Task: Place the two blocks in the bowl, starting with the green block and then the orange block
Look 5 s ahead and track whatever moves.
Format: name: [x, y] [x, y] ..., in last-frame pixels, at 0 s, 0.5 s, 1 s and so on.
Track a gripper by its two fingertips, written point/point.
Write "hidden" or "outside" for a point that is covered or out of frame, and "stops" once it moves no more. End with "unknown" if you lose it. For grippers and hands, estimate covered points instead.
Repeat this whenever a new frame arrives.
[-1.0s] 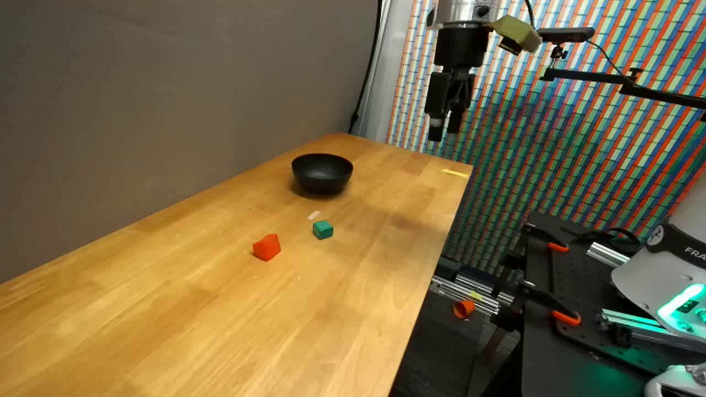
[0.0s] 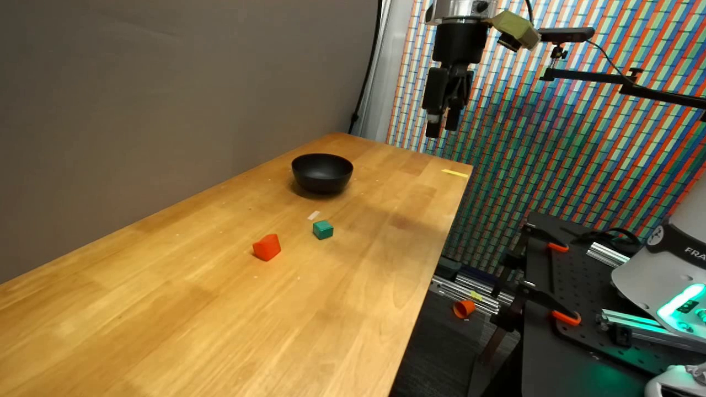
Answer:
green block: [323, 229] [323, 229] [323, 229] [323, 229] [326, 221] [330, 210] [332, 204] hidden hidden hidden hidden
gripper: [449, 130]/[433, 137] [432, 145]/[414, 154] [389, 187]/[368, 201] [358, 216]/[333, 234] [340, 216]/[314, 235] [332, 220]/[319, 228] [336, 174]/[324, 181] [334, 136]/[321, 143] [351, 143]/[324, 156] [353, 166]/[321, 177] [341, 192]/[310, 205]

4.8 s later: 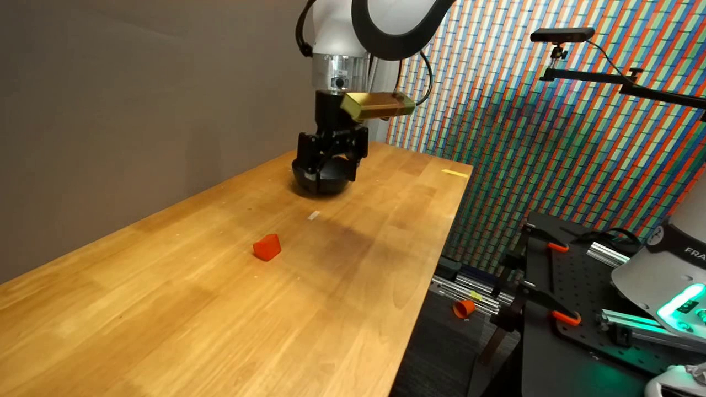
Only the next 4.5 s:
orange block: [267, 247] [267, 247] [267, 247] [267, 247] [266, 246] [277, 227] [294, 195] [312, 163] [330, 173] [333, 178]
gripper: [349, 180]/[316, 191] [324, 214]/[293, 230] [305, 240]/[275, 260] [290, 247]/[260, 268] [278, 250]/[259, 264] [286, 228]/[274, 238] [308, 182]/[295, 191] [322, 164]/[309, 173] [333, 154]/[316, 165] [329, 165]/[302, 179]

